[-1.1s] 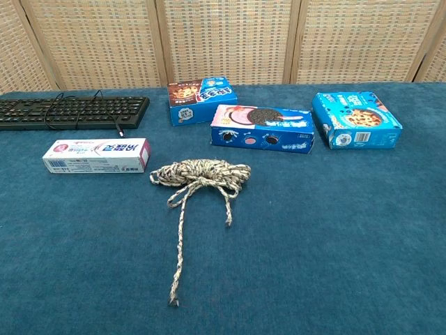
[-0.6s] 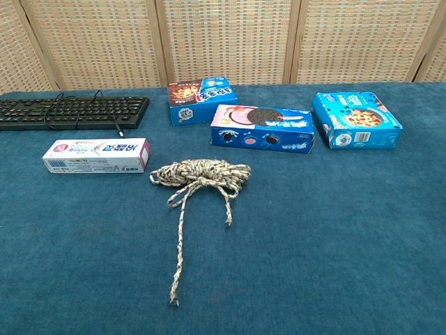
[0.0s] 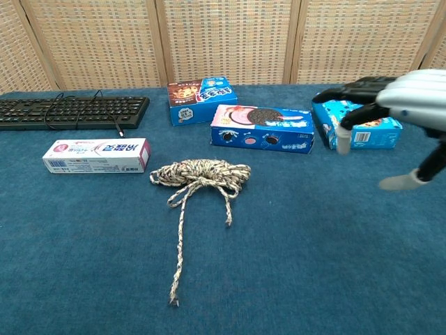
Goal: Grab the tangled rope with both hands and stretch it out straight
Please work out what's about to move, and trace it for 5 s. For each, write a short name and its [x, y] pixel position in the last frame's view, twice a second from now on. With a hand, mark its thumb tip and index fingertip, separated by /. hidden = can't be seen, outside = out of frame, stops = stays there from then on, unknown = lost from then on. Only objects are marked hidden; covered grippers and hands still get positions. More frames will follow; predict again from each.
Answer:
left robot hand: outside outside outside outside outside outside outside outside [3, 220]/[63, 131] [64, 226]/[108, 171] [135, 245]/[166, 218]
right robot hand: [382, 184]/[343, 152] [277, 214]/[252, 196] [249, 226]/[228, 211] [233, 234]/[217, 220] [233, 226]/[222, 216] [232, 223]/[225, 215] [228, 218]/[224, 214] [224, 212]/[220, 210] [223, 208]/[220, 206] [227, 202]/[223, 200] [233, 198]/[229, 196]

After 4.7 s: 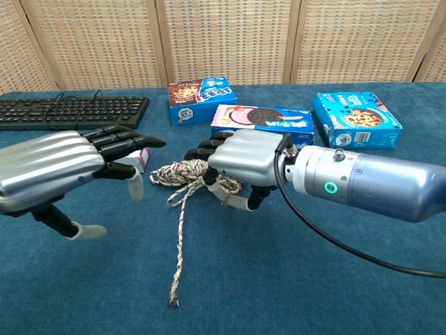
beige braided rope bundle: [200, 183] [200, 183] [200, 183] [200, 183] [200, 183] [200, 181] [200, 186] [198, 187] [195, 185] [194, 187] [192, 194]
left robot hand: [104, 230]/[138, 198] [156, 255]/[185, 232] [164, 260]/[184, 245] [170, 262]/[181, 255] [173, 261]/[179, 257] [155, 245]/[161, 242] [105, 211]/[110, 207] [45, 188]/[50, 184] [7, 179]/[13, 174] [0, 177]/[3, 173] [0, 184]/[10, 154]
right robot hand: [229, 200]/[224, 198] [236, 198]/[231, 195] [238, 198]/[234, 196] [241, 199]/[236, 197] [242, 200]/[238, 199] [251, 194]/[247, 192] [275, 181]/[270, 178] [318, 174]/[314, 172] [358, 167]/[354, 165] [372, 165]/[368, 163] [383, 166]/[360, 138]

